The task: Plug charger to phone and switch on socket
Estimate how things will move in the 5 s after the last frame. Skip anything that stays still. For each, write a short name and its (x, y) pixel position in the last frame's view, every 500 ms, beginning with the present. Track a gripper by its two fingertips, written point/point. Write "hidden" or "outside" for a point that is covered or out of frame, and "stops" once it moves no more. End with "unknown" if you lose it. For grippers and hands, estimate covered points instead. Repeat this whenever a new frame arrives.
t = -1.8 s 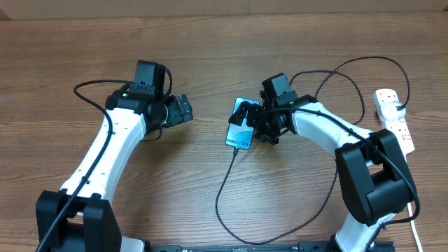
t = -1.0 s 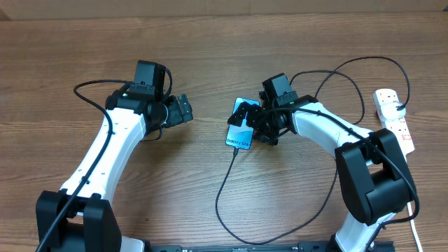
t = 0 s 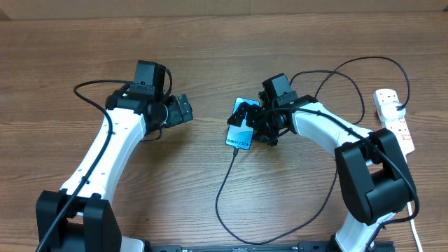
Galaxy smartphone with blue screen: (242, 123) (242, 123) (242, 123) (242, 123) (242, 123) (242, 123) (240, 121) (235, 117) stops
robot's right gripper: (230, 123)/(254, 137) (230, 123)/(254, 137) (230, 123)/(254, 137) (230, 123)/(254, 137) (230, 123)/(254, 137) (230, 123)/(254, 137) (230, 123)/(254, 136) (233, 122)/(248, 130) (310, 84)/(341, 104) (428, 95)/outside (446, 110)/outside

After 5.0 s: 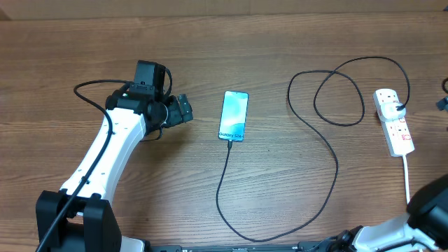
robot's right gripper: (446, 110)/outside (415, 121)/(439, 144) (409, 117)/(433, 141) (407, 120)/(430, 144) (406, 120)/(428, 145) (400, 123)/(421, 148) (395, 129)/(417, 155) (423, 110)/(447, 139) (351, 103)/(379, 123) (343, 97)/(372, 114) (345, 89)/(374, 105)

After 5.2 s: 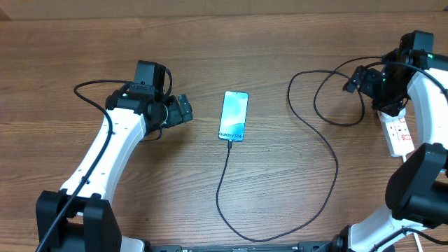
robot's left gripper: (154, 124)/(186, 112) (154, 124)/(186, 112) (151, 117)/(183, 105) (137, 108)/(172, 95) (129, 153)/(164, 142) (121, 162)/(153, 152) (85, 142)/(119, 135) (99, 151)/(129, 138) (112, 150)/(150, 146) stops

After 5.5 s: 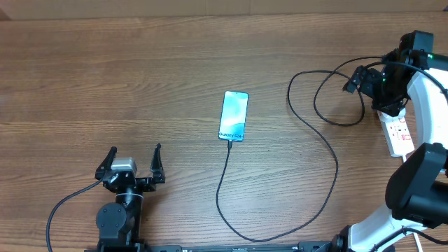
robot's right gripper: (345, 89)/(374, 105) (363, 72)/(396, 90) (378, 72)/(402, 82) (337, 92)/(377, 101) (305, 135)/(336, 139) (300, 150)/(330, 152) (302, 154)/(330, 156) (306, 148)/(336, 147) (308, 146)/(339, 139) stops

